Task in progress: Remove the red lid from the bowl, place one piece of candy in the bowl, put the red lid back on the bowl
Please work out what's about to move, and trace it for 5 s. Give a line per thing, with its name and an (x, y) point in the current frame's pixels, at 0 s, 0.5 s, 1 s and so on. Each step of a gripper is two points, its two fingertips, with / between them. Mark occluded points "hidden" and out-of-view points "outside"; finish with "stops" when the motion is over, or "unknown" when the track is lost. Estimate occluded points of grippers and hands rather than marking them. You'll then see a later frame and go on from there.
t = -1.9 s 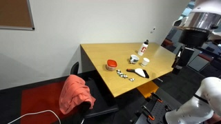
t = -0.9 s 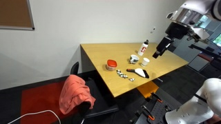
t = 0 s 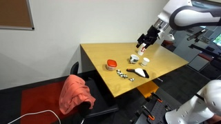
gripper: (144, 48)/(137, 47) (144, 48)/(137, 47) (140, 50)/(132, 49) (132, 54)/(125, 53) (130, 56)/(123, 55) (129, 56)/(123, 55) (127, 59)/(120, 57) (125, 60)/(119, 59) (123, 61)/(119, 60) (122, 62)/(117, 61) (120, 63)/(117, 63)

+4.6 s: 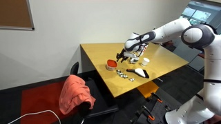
red lid: (112, 63) (112, 63) (113, 63) (113, 63) (113, 60) (115, 55) (118, 53) (118, 56) (117, 60) (116, 62) (116, 62)
gripper: (121, 62)/(117, 61) (120, 64)/(117, 63) (119, 64)/(117, 64) (117, 64)/(117, 64) (117, 62)/(117, 62) (119, 57)/(118, 57) (123, 55)/(122, 55) (121, 59)/(121, 59) (121, 61)/(120, 61) (123, 60)/(119, 58) (129, 63)/(123, 62)

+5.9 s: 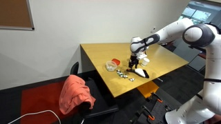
green and white wrapped candy: (126, 76) (126, 76) (126, 76) (126, 76) (126, 76) (126, 76) (126, 76) (126, 76) (125, 75) (124, 71) (122, 67)
gripper: (136, 68)/(131, 71) (135, 69)/(131, 71) (132, 70)/(128, 73) (130, 71)/(126, 75) (128, 72)/(125, 76) (128, 73)/(125, 77) (127, 76)/(126, 78) (126, 77)/(126, 77) (126, 76)/(125, 76) (125, 72)/(125, 73) (123, 68)/(122, 69)

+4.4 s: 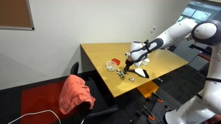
green and white wrapped candy: (125, 72) (122, 68) (119, 63) (115, 61) (112, 64) (111, 67) stops
gripper: (125, 73)/(125, 74) (123, 69)/(123, 70) (120, 64)/(120, 64) (116, 62)/(115, 62) (113, 63)/(111, 64) (114, 61)/(110, 63) (116, 55)/(112, 57) (122, 56)/(117, 56) (125, 58)/(120, 56) (127, 60)/(121, 58) (128, 60)/(121, 57)

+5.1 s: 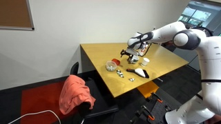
red lid: (116, 62) (116, 62) (116, 62) (116, 62) (116, 62) (116, 62) (116, 62) (116, 62) (116, 62) (115, 59) (115, 55)
gripper: (128, 60)/(121, 57) (127, 60)/(121, 57) (126, 60)/(121, 58) (124, 62)/(119, 60) (123, 63)/(119, 62) (122, 64)/(119, 62) (122, 64)/(119, 63) (120, 63)/(119, 63) (120, 63)/(120, 63) (119, 61)/(119, 60) (119, 56)/(119, 56)

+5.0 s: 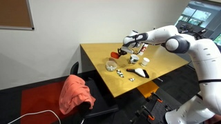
red lid: (115, 55) (116, 57) (116, 61) (115, 61) (113, 62) stops
gripper: (119, 56)/(119, 56) (121, 57)/(120, 57) (121, 60)/(120, 60) (118, 61)/(118, 61) (117, 62)/(116, 62) stops

